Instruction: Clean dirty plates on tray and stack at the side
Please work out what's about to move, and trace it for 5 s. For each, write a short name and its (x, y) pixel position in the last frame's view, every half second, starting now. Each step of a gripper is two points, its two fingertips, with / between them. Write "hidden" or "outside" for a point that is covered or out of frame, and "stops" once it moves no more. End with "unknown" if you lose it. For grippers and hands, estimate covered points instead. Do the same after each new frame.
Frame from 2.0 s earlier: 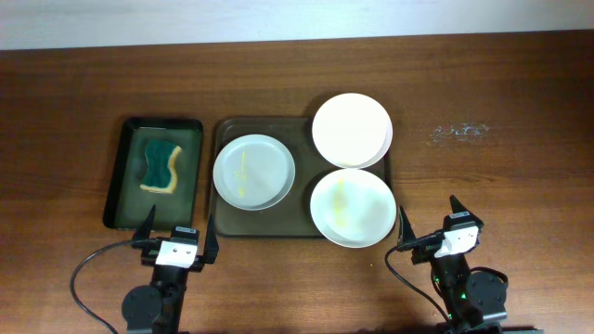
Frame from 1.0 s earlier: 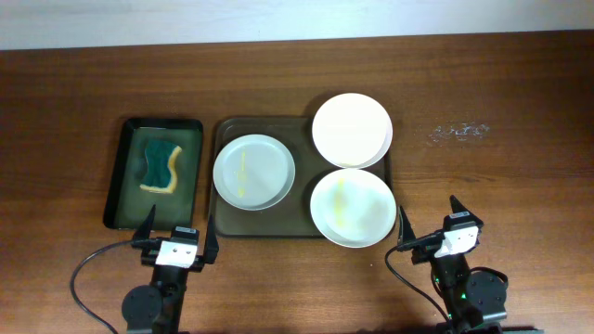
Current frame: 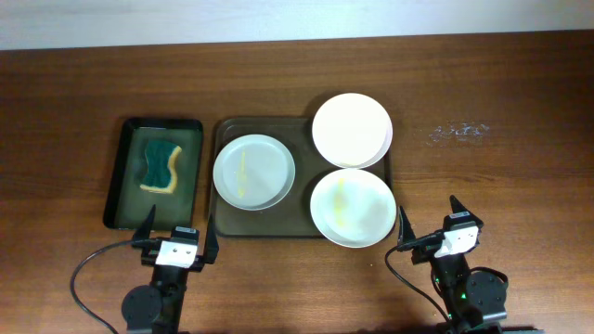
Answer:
green and yellow sponge: (161, 166) (161, 166) (161, 166) (161, 166) (161, 166) (161, 166) (161, 166) (161, 166) (161, 167) (162, 168) (193, 159)
robot's left gripper: (156, 208)/(208, 215) (147, 210)/(199, 214) (158, 206)/(210, 214) (163, 189)/(216, 204) (165, 133)/(213, 151) (169, 118)/(216, 134) (136, 133)/(184, 129) (141, 135)/(188, 134) (145, 168)/(178, 168) (163, 164)/(168, 163) (179, 137)/(179, 137)
robot's right gripper: (402, 207)/(450, 197) (402, 207)/(450, 197) (402, 207)/(450, 197) (414, 198)/(468, 187) (419, 164)/(475, 152) (354, 148)/(386, 148) (290, 155)/(306, 154) (293, 167)/(293, 167) stops

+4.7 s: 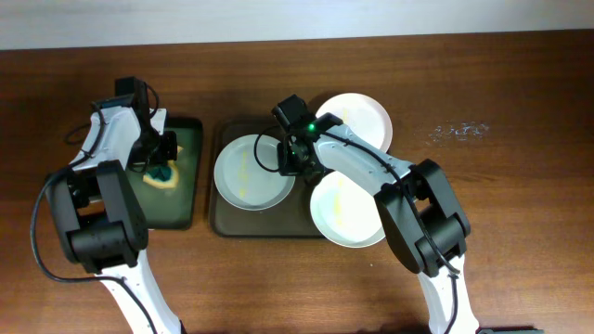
green and yellow sponge: (162, 169) (213, 152) (250, 173) (247, 175) (241, 158) (255, 147) (262, 161) (245, 182) (228, 180) (222, 155) (216, 130)
pale blue plate: (255, 172) (257, 171) (258, 173) (256, 171) (258, 163) (264, 159) (263, 171) (257, 185) (257, 181) (264, 174) (271, 167)
robot's left gripper: (166, 165)/(166, 165) (214, 139)/(214, 139) (249, 165)/(249, 165) (240, 166)/(240, 166) (251, 153)/(251, 153) (266, 157)/(266, 157) (243, 156)/(243, 156) (272, 153)/(272, 153) (232, 179)/(232, 179) (255, 139)/(255, 139) (215, 117)/(215, 117)
robot's right gripper: (293, 168)/(294, 168) (295, 169)/(295, 169) (296, 170)/(296, 170) (293, 172)/(294, 172) (298, 177)/(298, 177) (301, 177)/(301, 177) (298, 176)/(298, 176) (299, 177)/(299, 177) (295, 180)/(295, 180) (296, 178)/(297, 178) (308, 169)/(308, 169)

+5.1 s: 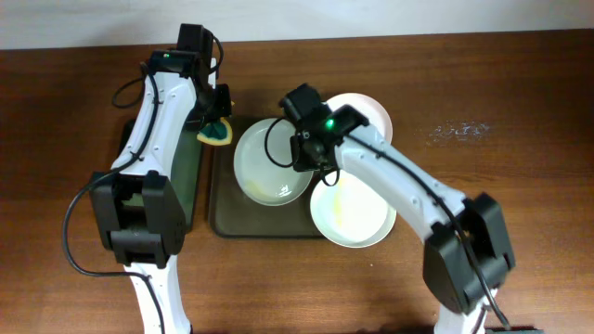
pale blue plate: (274, 161) (293, 121) (282, 131) (367, 135) (398, 148) (429, 160) (448, 168) stops
cream white plate: (353, 208) (353, 208) (353, 208) (353, 208) (353, 208) (353, 208) (353, 208) (316, 196) (285, 186) (276, 183) (275, 183)
robot's right gripper: (313, 157)/(314, 157) (323, 124)/(323, 124) (315, 135)/(315, 134) (411, 141)/(412, 142) (483, 189)/(483, 189) (468, 177)/(483, 188) (389, 219)/(399, 221) (385, 222)/(385, 222) (315, 189)/(316, 189) (306, 175)/(320, 175) (311, 181)/(322, 180)

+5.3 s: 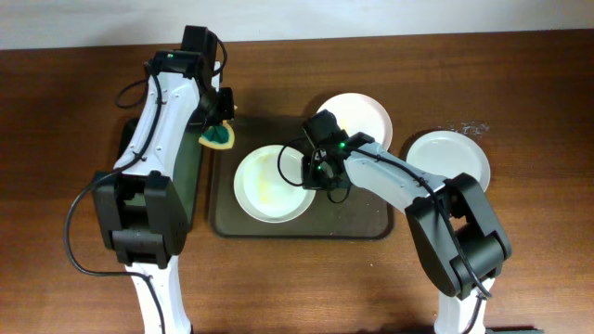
green and yellow sponge: (217, 133) (238, 139) (254, 175) (259, 190) (259, 170) (273, 191) (271, 176) (276, 187) (282, 200) (262, 168) (229, 147)
cream white plate: (275, 184) (272, 184) (272, 188) (273, 193) (271, 175) (273, 186) (276, 173) (273, 181) (269, 191) (261, 170) (245, 155)
robot's left gripper: (218, 121)/(218, 121) (239, 133)/(239, 133) (259, 167)/(259, 167) (273, 200)/(273, 200) (249, 153)/(249, 153) (278, 193)/(278, 193) (278, 171)/(278, 171) (248, 152)/(248, 152) (285, 195)/(285, 195) (263, 151)/(263, 151) (210, 142)/(210, 142)

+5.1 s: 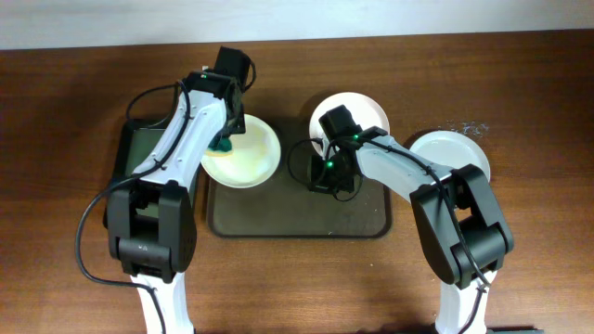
green and yellow sponge: (220, 142) (213, 129) (200, 111) (200, 112) (204, 118) (208, 121) stops
cream white plate: (240, 151) (244, 152) (243, 151) (271, 178) (304, 163) (316, 138) (317, 125) (314, 140) (370, 159) (461, 175) (455, 171)
robot's left gripper: (215, 130)/(215, 130) (218, 114)/(218, 114) (197, 97)/(197, 97) (197, 98)/(197, 98) (198, 103)/(198, 103) (208, 109)/(208, 109) stops
robot's right gripper: (312, 188)/(312, 188) (289, 168)/(305, 170) (277, 165)/(288, 167) (314, 185)/(314, 185) (368, 155)/(368, 154) (358, 141)/(358, 141) (348, 138)/(349, 138) (345, 155)/(346, 155) (417, 142)/(417, 143) (497, 192)/(501, 196) (455, 141)/(477, 153)

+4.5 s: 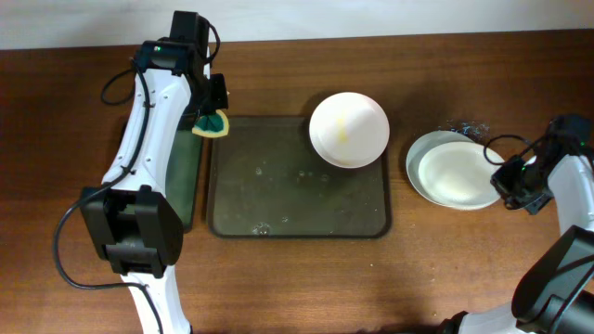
green and yellow sponge: (211, 121) (211, 121) (211, 121) (216, 123) (231, 132) (247, 140) (262, 155) (276, 176) (284, 186) (286, 188) (293, 183)
cream white plate: (461, 175) (455, 171) (449, 168) stops
pinkish white plate: (349, 130) (349, 130) (349, 130) (314, 157) (305, 162) (295, 166) (290, 172) (289, 180) (291, 182) (296, 178) (301, 171)
robot's left gripper: (209, 108)/(209, 108) (209, 108)/(209, 108) (209, 108)/(209, 108) (209, 108)/(209, 108) (209, 108)/(209, 108) (218, 113)/(218, 113) (279, 145)/(279, 145) (281, 171)/(281, 171) (290, 159)/(290, 159) (285, 176)/(285, 176) (297, 198)/(297, 198)
robot's right gripper: (500, 193)/(501, 194) (460, 145)/(481, 158) (365, 157)/(376, 162) (325, 207)/(335, 209) (330, 171)/(348, 165) (335, 177)/(335, 177) (322, 179)/(322, 179) (324, 180)/(324, 180) (336, 175)/(336, 175) stops

